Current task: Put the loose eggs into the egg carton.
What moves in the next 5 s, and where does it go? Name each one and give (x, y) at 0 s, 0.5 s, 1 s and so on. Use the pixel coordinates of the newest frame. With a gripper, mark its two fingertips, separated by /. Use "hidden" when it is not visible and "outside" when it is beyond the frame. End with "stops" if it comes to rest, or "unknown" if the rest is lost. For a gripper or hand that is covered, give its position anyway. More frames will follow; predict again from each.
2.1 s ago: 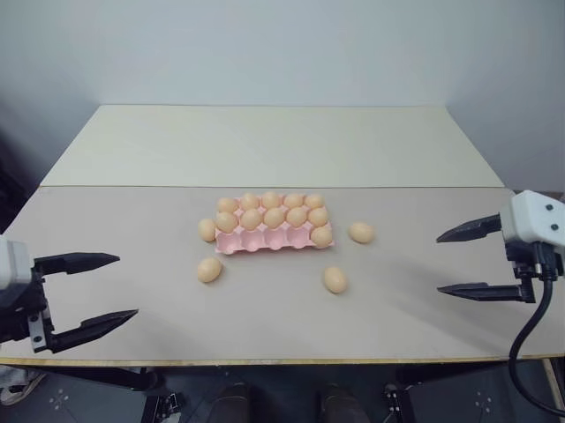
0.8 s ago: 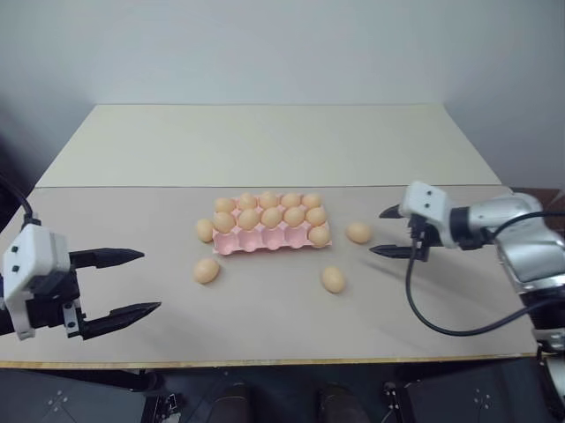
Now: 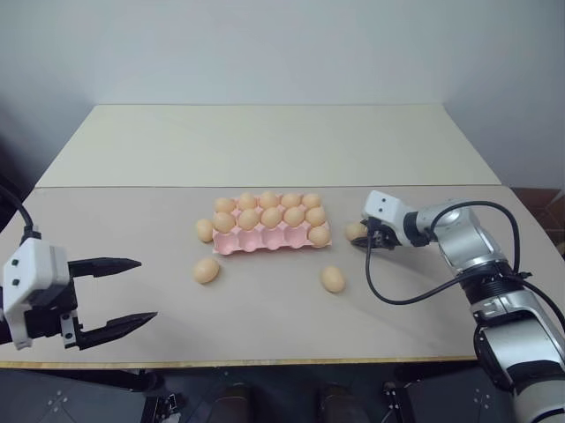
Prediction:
beige egg: (358, 233) (337, 233) (312, 234) (292, 234) (294, 235) (295, 235) (296, 235) (297, 235) (298, 234) hidden hidden
beige egg: (334, 279) (332, 279) (331, 279) (329, 278) (331, 279) (333, 279) (334, 279) (334, 279) (326, 271) (285, 231) (268, 224)
left gripper: (141, 263)/(158, 313) (141, 267)/(157, 316) (140, 270)/(156, 319) (139, 272)/(155, 320) (140, 270)/(155, 318) (141, 268)/(155, 317) (142, 268)/(156, 317) (144, 269)/(158, 318) (144, 271)/(158, 320) (139, 279)/(154, 326) (137, 282)/(152, 329)
right gripper: (360, 222)/(350, 242) (340, 217)/(330, 241) (314, 210)/(305, 240) (294, 204)/(285, 238) (347, 225)/(343, 264) (401, 246)/(400, 291) (388, 252)/(384, 292) (354, 263)/(345, 291) (326, 261)/(314, 281) (287, 221)/(273, 239) (273, 203)/(258, 227)

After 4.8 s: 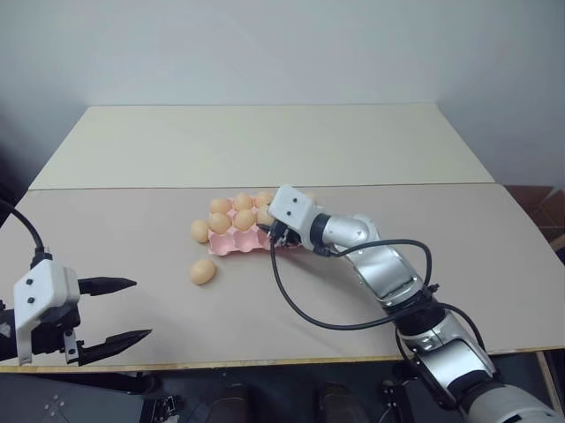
beige egg: (268, 218) (268, 233) (271, 236) (274, 235) stops
beige egg: (202, 271) (202, 271) (205, 271) (208, 270) (208, 270) (208, 269) (210, 264) (227, 239) (244, 219) (252, 234) (253, 238)
beige egg: (200, 232) (200, 232) (204, 230) (207, 229) (207, 229) (207, 229) (207, 229) hidden hidden hidden (211, 227)
left gripper: (137, 283)/(152, 330) (136, 281)/(151, 329) (138, 283)/(154, 328) (141, 277)/(163, 316) (174, 259)/(200, 287) (200, 256)/(227, 275) (207, 252)/(229, 264) (228, 227)/(246, 241) (248, 207)/(264, 223) (241, 196)/(262, 221) (160, 234)/(186, 264)
right gripper: (270, 206)/(256, 225) (278, 197)/(260, 231) (316, 227)/(305, 267) (354, 257)/(350, 300) (351, 253)/(342, 294) (357, 246)/(344, 284) (359, 243)/(345, 282) (358, 240)/(342, 281) (358, 237)/(340, 281) (363, 236)/(343, 278) (362, 244)/(346, 287)

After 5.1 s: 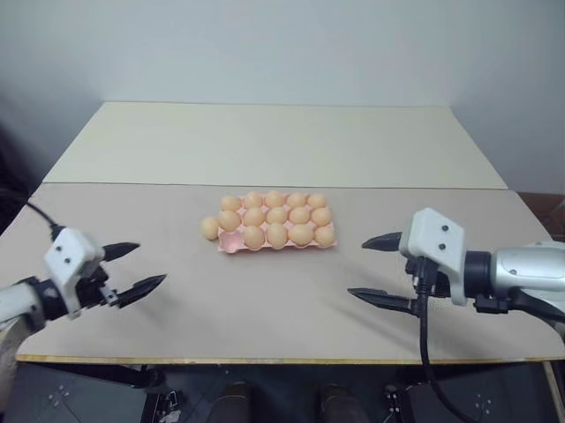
beige egg: (211, 227) (211, 227) (211, 227) (214, 227) (215, 226) (200, 229) (200, 226) (211, 232) (223, 237) (230, 241) (230, 241)
left gripper: (140, 244)/(167, 275) (150, 235)/(178, 261) (175, 226)/(201, 250) (197, 217)/(220, 241) (207, 210)/(224, 236) (199, 218)/(214, 231) (198, 214)/(217, 231) (191, 212)/(211, 235) (185, 209)/(205, 238) (157, 214)/(179, 249) (123, 241)/(150, 279)
right gripper: (361, 246)/(347, 290) (363, 246)/(351, 289) (369, 243)/(356, 286) (379, 239)/(362, 281) (383, 236)/(365, 277) (384, 236)/(365, 276) (379, 235)/(359, 276) (381, 236)/(360, 277) (383, 237)/(361, 278) (391, 238)/(370, 278) (415, 242)/(403, 283)

